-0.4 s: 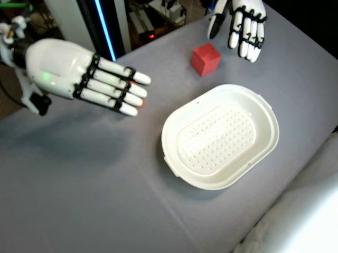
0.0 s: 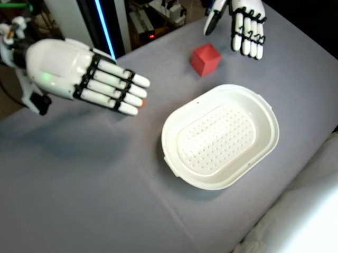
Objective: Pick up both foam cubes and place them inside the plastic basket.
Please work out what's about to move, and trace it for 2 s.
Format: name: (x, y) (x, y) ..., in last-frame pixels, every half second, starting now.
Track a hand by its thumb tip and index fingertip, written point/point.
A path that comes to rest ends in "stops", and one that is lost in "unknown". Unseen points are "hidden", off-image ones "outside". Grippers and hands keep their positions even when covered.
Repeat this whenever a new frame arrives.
orange foam cube: (129, 94) (129, 94) (128, 92) (162, 105) (182, 113)
red foam cube: (206, 60) (206, 60) (205, 59) (227, 74) (241, 84)
left robot hand: (112, 69)/(148, 84) (117, 77)/(151, 93) (118, 89)/(146, 102) (149, 100)/(181, 116) (168, 107)/(203, 124)
right robot hand: (206, 34)/(236, 50) (191, 42)/(215, 66) (198, 49)/(205, 73) (216, 66)/(233, 90) (227, 76)/(250, 100)

